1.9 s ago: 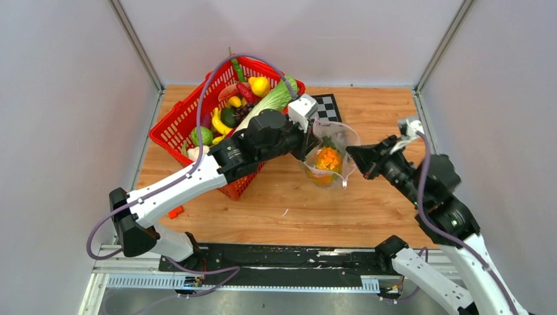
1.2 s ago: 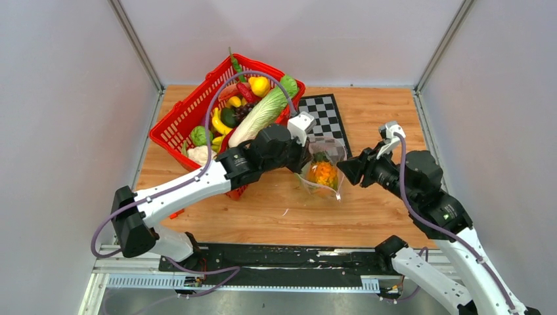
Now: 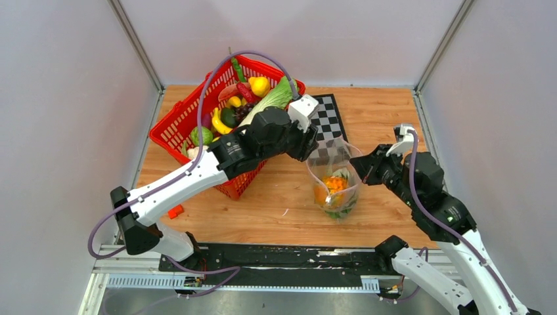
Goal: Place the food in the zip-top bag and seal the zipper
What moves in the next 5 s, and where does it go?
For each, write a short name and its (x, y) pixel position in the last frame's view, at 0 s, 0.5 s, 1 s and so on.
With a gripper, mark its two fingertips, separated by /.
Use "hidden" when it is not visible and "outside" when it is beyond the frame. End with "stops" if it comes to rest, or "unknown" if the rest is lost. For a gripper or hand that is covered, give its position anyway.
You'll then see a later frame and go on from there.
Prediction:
yellow banana bunch: (221, 123) (221, 123) hidden (221, 123) (221, 123) (221, 123) (218, 118) (214, 112) (210, 106) (238, 114) (295, 149)
robot's left gripper: (307, 136)/(318, 145) (277, 128)/(301, 144) (232, 122)/(259, 129) (217, 112)/(242, 113) (212, 113)/(233, 111) (210, 116)/(228, 113) (213, 116)/(222, 114) (214, 116)/(217, 116) (183, 91)/(187, 90) (203, 92)/(207, 92) (280, 122)/(284, 126)
robot's right gripper: (351, 159)/(352, 159) (351, 152)/(352, 152) (352, 151)/(353, 152) (352, 151)/(353, 152) (352, 151)/(353, 152) (351, 152)/(352, 152) (351, 152)/(352, 152) (351, 152)/(351, 152) (348, 151)/(349, 151) (347, 151)/(348, 151) (344, 148)/(344, 149)

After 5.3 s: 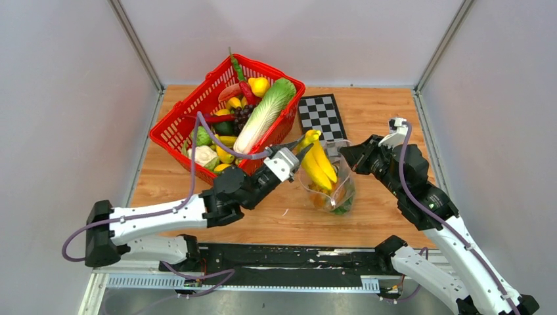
orange toy pineapple: (326, 190) (326, 190) (328, 190) (330, 191) (332, 191) (334, 191) (335, 189) (339, 184) (335, 180) (328, 180) (330, 185)
yellow banana bunch: (317, 162) (326, 158) (331, 167) (330, 173) (329, 174) (329, 170) (331, 164) (334, 159) (333, 155) (330, 154) (334, 159)
robot's left gripper: (308, 139)/(312, 142) (321, 144)/(325, 147) (318, 143)/(336, 158) (312, 141)/(325, 159) (314, 170)/(316, 191) (313, 187)/(313, 190) (328, 185)/(328, 185) (332, 169)/(332, 169) (323, 147)/(326, 152) (313, 130)/(329, 149) (306, 153)/(322, 171)

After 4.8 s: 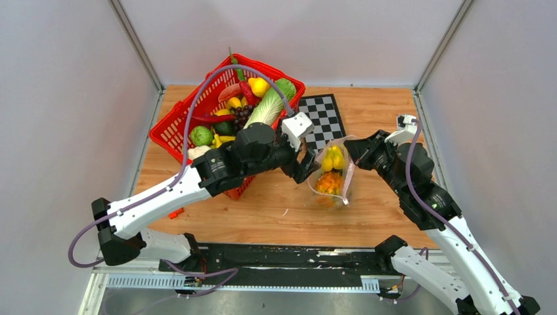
slender green vegetable pod: hidden hidden hidden hidden hidden hidden hidden hidden (222, 161) (253, 154) (283, 147)
robot's left gripper: (304, 146)/(321, 165) (318, 167)/(318, 167) (314, 145)/(314, 145) (310, 145)/(310, 145) (282, 128)/(304, 147) (239, 149)/(259, 173) (229, 153)/(243, 171) (229, 160)/(229, 160) (215, 130)/(215, 130) (248, 126)/(248, 126) (291, 137)/(291, 137)
robot's right gripper: (347, 141)/(347, 142) (347, 146)/(348, 146) (349, 148)/(350, 148) (339, 150)/(340, 150) (341, 143)/(342, 143) stops

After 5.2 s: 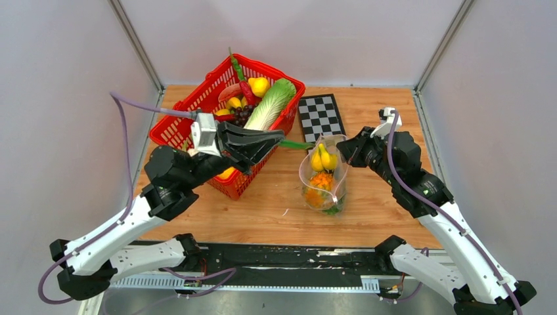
clear zip-top bag: (324, 174) (324, 174) (325, 175) (326, 175) (329, 176) (338, 177) stops
orange toy pineapple: (319, 188) (320, 188) (321, 189) (321, 189) (324, 190) (338, 190) stops
yellow banana bunch: (323, 159) (323, 159) (324, 159) (325, 161) (329, 161) (338, 163) (337, 163) (335, 163) (334, 163) hidden hidden
slender green vegetable pod: (294, 144) (304, 156) (314, 166) (324, 165) (331, 169) hidden hidden hidden (336, 175) stops
robot's left gripper: (284, 134)/(284, 134) (277, 135)/(277, 135) (303, 148)/(303, 148) (323, 150)/(323, 150) (335, 157)/(335, 157) (350, 171)/(350, 171) (335, 162)/(344, 179) (311, 145)/(322, 168) (336, 161)/(337, 178) (327, 175)/(327, 179) (330, 175)/(330, 175)

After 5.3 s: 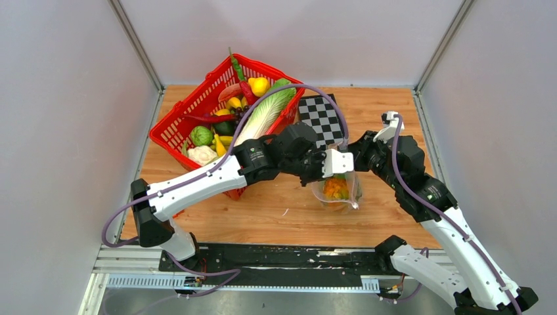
orange toy pineapple: (336, 189) (340, 188) (345, 186) (349, 185) (343, 186) (338, 186) (334, 188) (332, 189) stops
robot's left gripper: (330, 176)/(330, 176) (335, 168)/(335, 168) (343, 164)/(343, 164) (342, 167)/(342, 167) (330, 158)/(334, 164) (287, 127)/(307, 147) (215, 117)/(244, 123) (185, 133)/(210, 128) (196, 139)/(214, 134) (195, 123)/(214, 119) (289, 136)/(297, 153)

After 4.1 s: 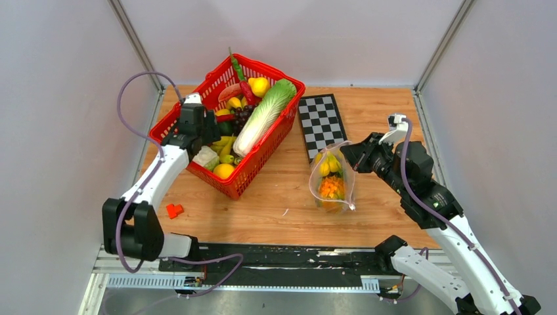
clear zip-top bag: (332, 177) (332, 176) (331, 176) (331, 175) (332, 174) (332, 175) (332, 176) (333, 176) (326, 166) (319, 164) (310, 165)
orange toy pineapple: (332, 189) (330, 190) (329, 190) (328, 191) (328, 191) (328, 191) (327, 192) (329, 192) (319, 188) (318, 182) (303, 182)
yellow banana bunch: (327, 164) (327, 163) (327, 163) (328, 163) (329, 162) (329, 162) (328, 162) (328, 162) (322, 148) (315, 147) (308, 148)
slender green vegetable pod: (337, 173) (336, 173) (335, 172) (335, 172) hidden hidden (336, 170) (337, 173) (335, 156) hidden hidden
round green cabbage: hidden hidden hidden (323, 175) (329, 177) (326, 177) (324, 182) (326, 185) (328, 170) (326, 163) (322, 163)
robot's left gripper: (197, 137)/(215, 133) (198, 121)/(217, 118) (297, 144)/(304, 162) (332, 173)/(335, 194) (327, 168)/(335, 188) (321, 160)/(332, 186) (306, 160)/(319, 176) (309, 172)/(315, 179) (317, 159)/(317, 159) (299, 147)/(299, 147) (297, 139)/(297, 139)
robot's right gripper: (343, 147)/(343, 147) (342, 147)/(343, 147) (339, 145)/(340, 145) (339, 145)/(340, 145) (340, 146)/(341, 146) (340, 146)/(341, 146) (340, 146)/(341, 146) (340, 147)/(341, 147) (337, 140)/(338, 140) (331, 134)/(333, 133) (319, 132)/(335, 126)

